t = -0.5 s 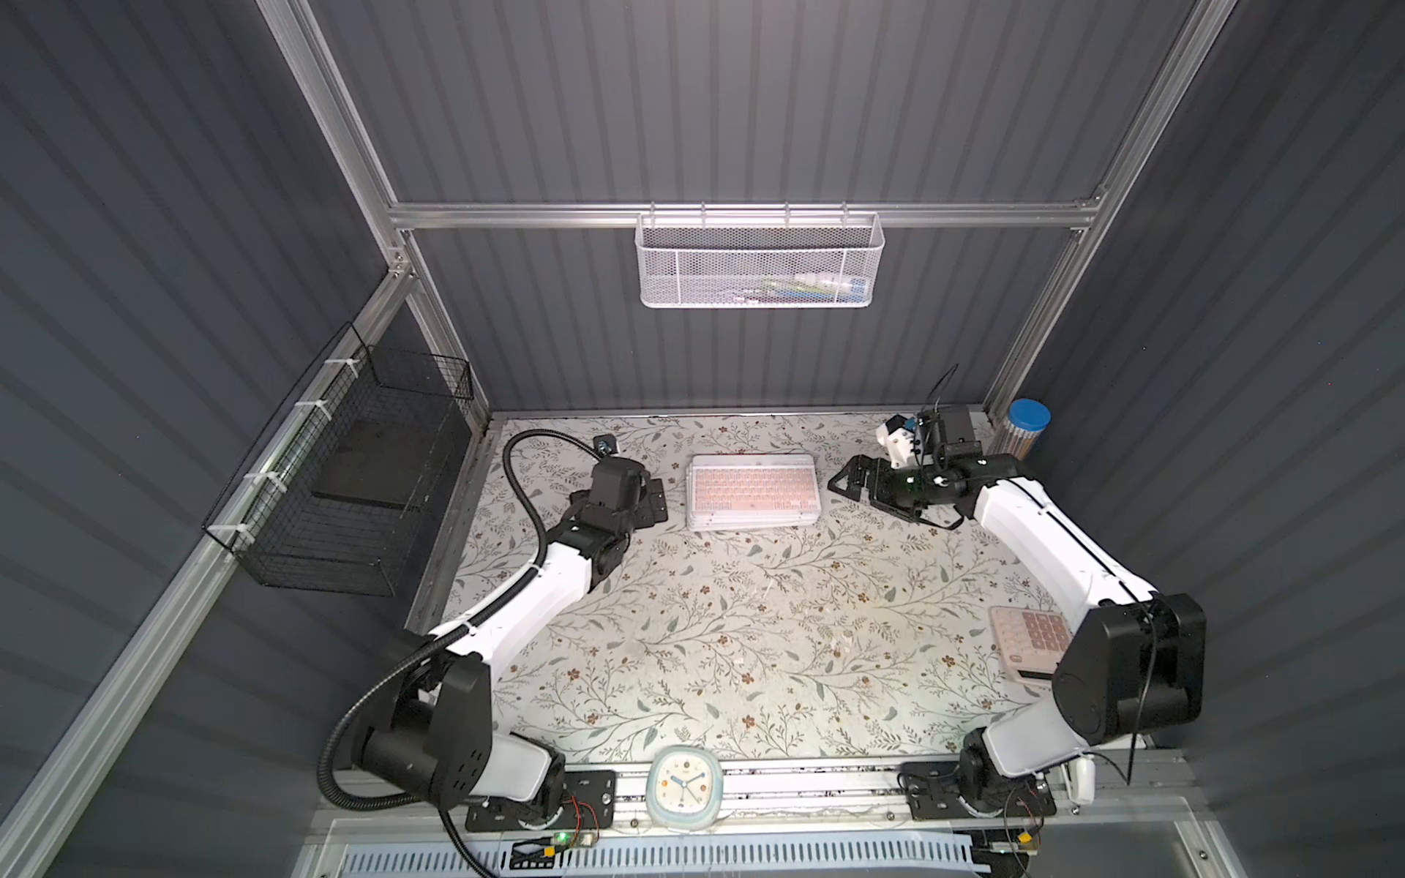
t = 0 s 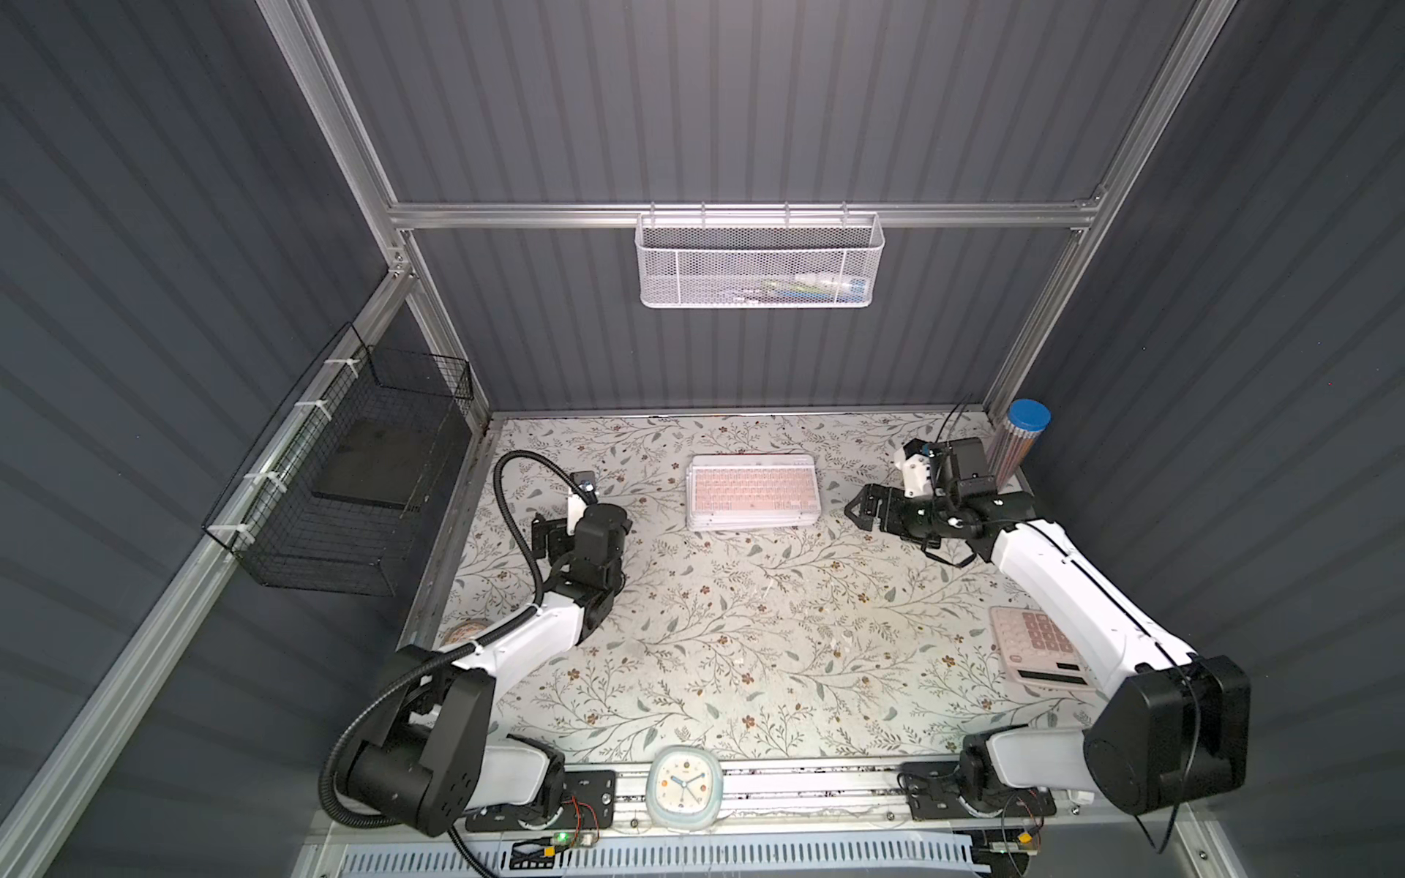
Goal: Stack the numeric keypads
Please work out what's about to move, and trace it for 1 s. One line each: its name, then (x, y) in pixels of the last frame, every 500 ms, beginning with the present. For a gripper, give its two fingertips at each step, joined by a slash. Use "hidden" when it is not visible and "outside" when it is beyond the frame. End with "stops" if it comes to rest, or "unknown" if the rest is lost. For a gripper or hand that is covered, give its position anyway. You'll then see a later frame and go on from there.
robot's left gripper: (535, 517)/(592, 509) (527, 546)/(579, 537) (533, 536)/(586, 528)
robot's right gripper: (847, 510)/(893, 524) (880, 502)/(933, 510) (931, 503)/(989, 514)

